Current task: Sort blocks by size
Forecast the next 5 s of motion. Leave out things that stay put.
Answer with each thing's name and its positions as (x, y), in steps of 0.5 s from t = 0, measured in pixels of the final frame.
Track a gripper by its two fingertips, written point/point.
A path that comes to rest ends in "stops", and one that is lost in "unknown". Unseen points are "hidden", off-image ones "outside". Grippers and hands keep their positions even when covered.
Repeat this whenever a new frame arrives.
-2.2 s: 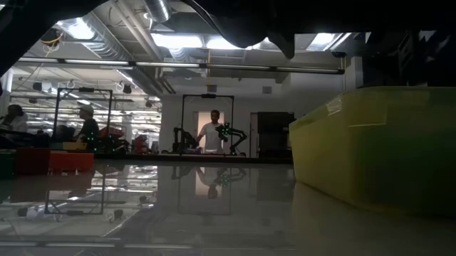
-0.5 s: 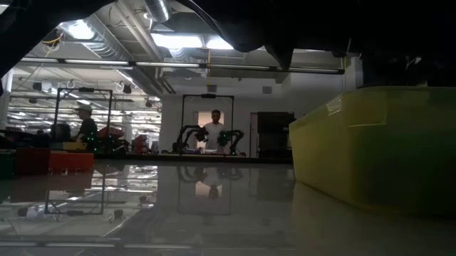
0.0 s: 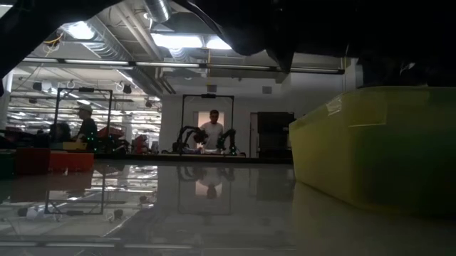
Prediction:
robot's left gripper: outside outside outside outside outside outside outside outside outside (333, 42)/(347, 31) (212, 51)/(218, 50)
robot's right gripper: (422, 50)/(383, 79) (453, 36)/(398, 80) outside/(439, 63) outside outside outside outside outside outside/(445, 27) outside/(360, 28) (384, 36)/(352, 65)

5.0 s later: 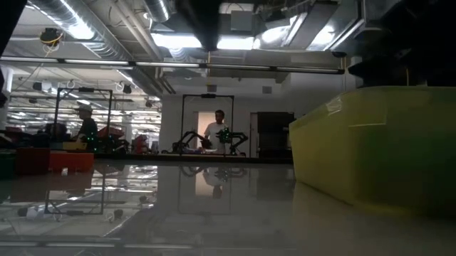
orange block: (71, 161) (71, 161) (71, 161) (71, 161) (71, 161) (71, 161) (140, 125) (234, 32) (338, 55) hidden hidden
robot's left gripper: (212, 51)/(218, 50) (152, 69)/(151, 74) (65, 122)/(54, 134) (83, 117)/(82, 117) (83, 143)/(85, 141) (77, 158)/(78, 158) (103, 162)/(105, 160) (241, 34)/(243, 18) (346, 49)/(356, 27) (334, 79)/(348, 51) (133, 112)/(143, 100)
robot's right gripper: (384, 36)/(352, 65) (403, 43)/(368, 71) (405, 50)/(370, 78) (401, 54)/(369, 82) (394, 61)/(366, 86) (394, 61)/(366, 86) (394, 61)/(366, 86) (394, 60)/(366, 85) (394, 59)/(366, 85) stops

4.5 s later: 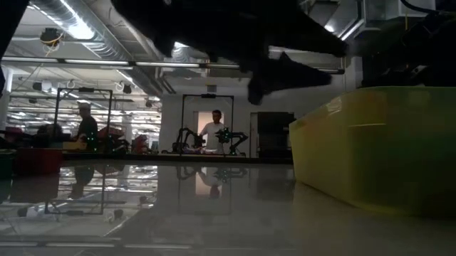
short dark red block: (37, 161) (37, 161) (37, 161) (37, 161) (39, 162) (166, 118) (314, 19) hidden hidden hidden hidden
robot's left gripper: (334, 79)/(348, 51) (133, 112)/(143, 100) (51, 115)/(70, 116) (34, 143)/(57, 146) (33, 167)/(53, 169) (152, 140)/(164, 128) (310, 34)/(318, 11) outside outside outside (446, 7)/outside

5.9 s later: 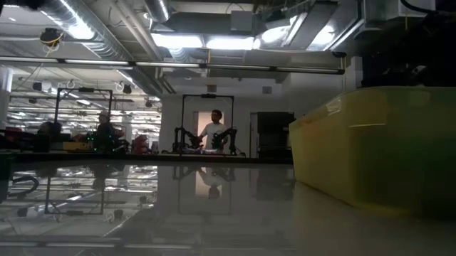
robot's left gripper: (42, 10)/outside outside outside outside outside outside outside outside outside outside outside

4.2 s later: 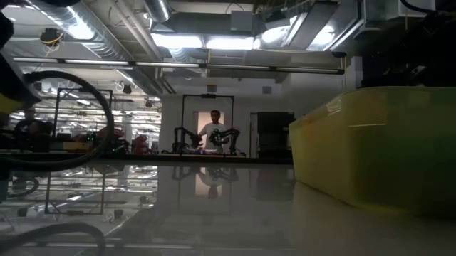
long red block: hidden hidden hidden hidden hidden hidden (120, 133) (208, 136) (319, 140) (408, 144) (408, 144)
robot's left gripper: outside outside outside outside outside outside (70, 168)/(60, 166) (326, 46)/(342, 12) (380, 41)/(405, 11) (274, 82)/(297, 44) (45, 74)/(42, 71)

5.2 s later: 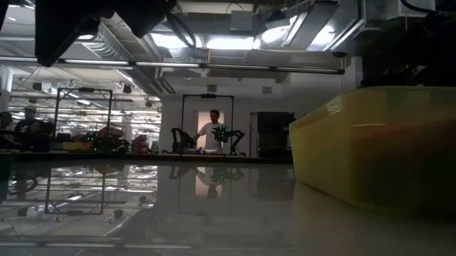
long red block: (408, 144) (408, 144) (408, 144) (408, 144) (408, 144) (408, 144) (408, 144) (408, 144) (408, 144) (406, 154) (406, 154)
dark green block: (6, 166) (6, 166) (6, 166) (6, 166) (6, 166) (87, 126) (189, 74) (275, 60) (351, 71) hidden hidden
robot's left gripper: (44, 64)/(41, 60) (4, 79)/(29, 78) outside/(8, 146) outside/(21, 148) outside/(21, 160) outside/(14, 167) (106, 146)/(122, 139) (274, 10)/outside (359, 34)/(377, 2) (316, 77)/(340, 29) (81, 113)/(83, 98)

